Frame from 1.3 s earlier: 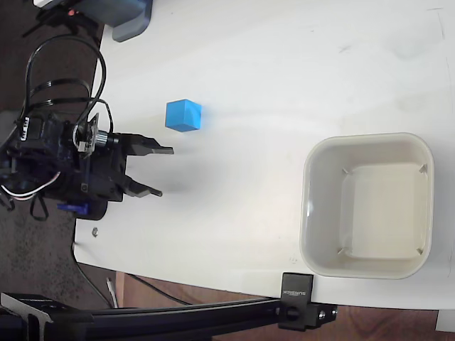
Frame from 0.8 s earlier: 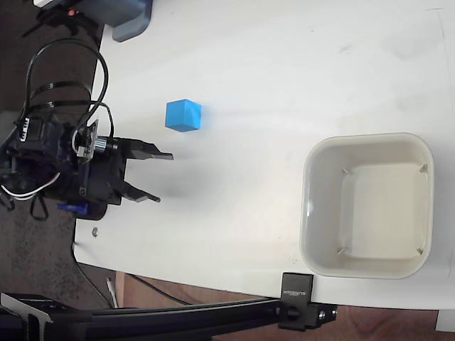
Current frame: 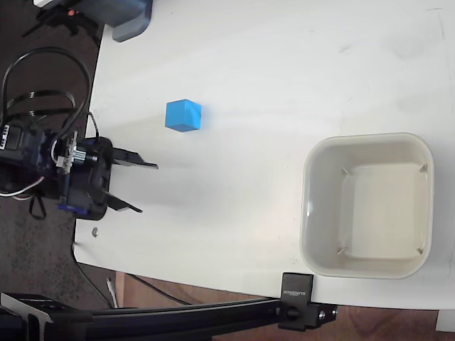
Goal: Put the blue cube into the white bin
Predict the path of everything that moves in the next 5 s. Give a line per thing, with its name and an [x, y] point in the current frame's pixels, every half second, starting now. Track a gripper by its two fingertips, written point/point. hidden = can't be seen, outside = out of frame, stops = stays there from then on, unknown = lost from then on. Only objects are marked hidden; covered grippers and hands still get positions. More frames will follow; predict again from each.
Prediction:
blue cube: [183, 115] [183, 115] [183, 115] [183, 115] [183, 114] [183, 114] [182, 110] [227, 131] [306, 165] [363, 183] [385, 185]
black gripper: [157, 166]/[141, 211] [163, 126]/[149, 169] [168, 86]/[156, 128] [180, 85]/[171, 126] [185, 91]/[176, 132] [187, 96]/[181, 131] [186, 93]/[182, 124] [234, 110]/[231, 148] [316, 140]/[314, 185] [362, 164]/[358, 215] [356, 180]/[344, 240]

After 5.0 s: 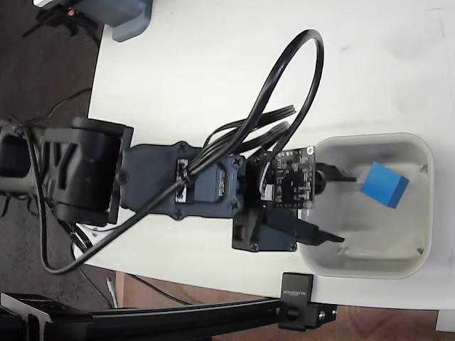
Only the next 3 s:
black gripper: [356, 180]/[344, 240] [221, 142]/[208, 194] [170, 145]/[157, 191] [173, 155]/[160, 199] stops

